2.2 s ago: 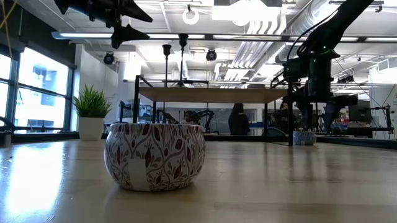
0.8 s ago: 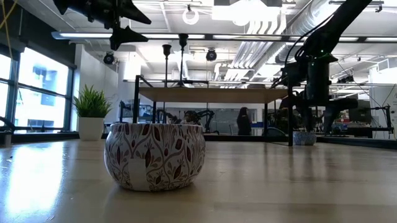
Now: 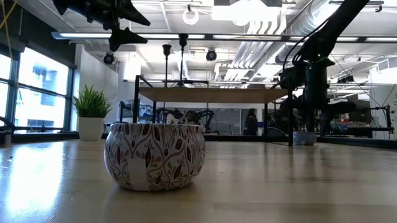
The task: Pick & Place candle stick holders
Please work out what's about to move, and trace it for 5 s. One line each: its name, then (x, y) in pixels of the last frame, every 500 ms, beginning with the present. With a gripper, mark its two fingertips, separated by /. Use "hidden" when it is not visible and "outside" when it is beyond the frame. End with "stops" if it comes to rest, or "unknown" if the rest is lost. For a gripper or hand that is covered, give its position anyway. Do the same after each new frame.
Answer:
small blue patterned bowl: (304, 138) (310, 135) (313, 134) (311, 132) (310, 113) (309, 88) (302, 57) (274, 34) (256, 45) (255, 63) (257, 75)
robot's left gripper: (147, 41)/(150, 24) (147, 41)/(150, 25) (144, 45)/(147, 29) (141, 48)/(144, 31) (141, 47)/(144, 30) (141, 47)/(144, 30) (141, 48)/(144, 30) (142, 47)/(143, 31) (140, 50)/(141, 33) stops
robot's right gripper: (313, 139)/(323, 139) (324, 139)/(324, 139) (325, 139)/(326, 139) (321, 130)/(321, 130) (322, 121)/(322, 121) (327, 100)/(327, 100) (314, 57)/(314, 57) (276, 30)/(276, 30) (265, 50)/(265, 50) (262, 63)/(262, 63) (266, 73)/(266, 73)

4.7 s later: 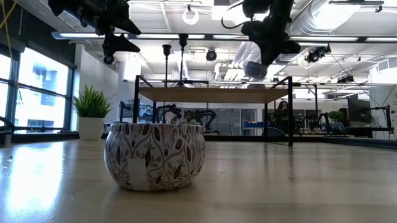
small blue patterned bowl: (256, 70) (257, 79) (262, 82) stops
robot's left gripper: (140, 49)/(140, 33) (138, 50)/(139, 33) (138, 50)/(139, 33) (138, 50)/(139, 33) (138, 50)/(139, 33) (138, 50)/(139, 33) (138, 50)/(139, 34) outside outside outside outside
robot's right gripper: (264, 69)/(264, 69) (266, 76)/(266, 76) (270, 79)/(270, 79) (270, 79)/(270, 79) (269, 79)/(270, 79) (264, 77)/(271, 78) (256, 50)/(262, 52) (254, 21)/(259, 24) outside/(263, 3) outside outside

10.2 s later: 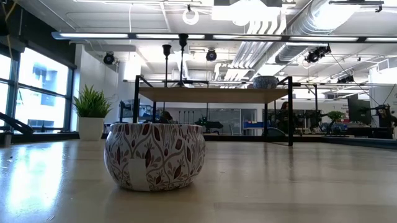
black candlestick holder: hidden hidden (102, 26) (143, 16) (160, 31) (155, 34) (149, 33) (153, 39) (164, 47) (156, 51) (159, 55)
robot's left gripper: outside outside outside outside (146, 1)/outside (146, 17)/(150, 12) (143, 9)/(148, 5) (152, 21)/(156, 16) (166, 27)/(170, 21) (159, 31)/(163, 27) (163, 39)/(166, 34)

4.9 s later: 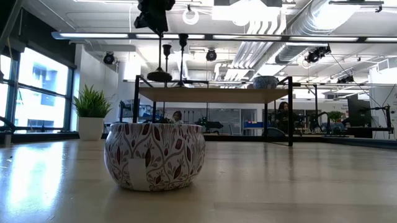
robot's left gripper: (162, 36)/(166, 32) (161, 42)/(164, 38) (161, 43)/(165, 39) (161, 49)/(165, 45) (162, 50)/(166, 46) (162, 50)/(167, 45) (168, 49)/(173, 44) (169, 48)/(174, 44) (171, 47)/(176, 43) (173, 37)/(177, 32) (164, 21)/(169, 15)

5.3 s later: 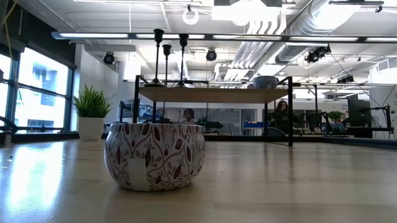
robot's left gripper: outside outside outside outside outside outside outside (61, 20)/outside outside (108, 1)/outside outside

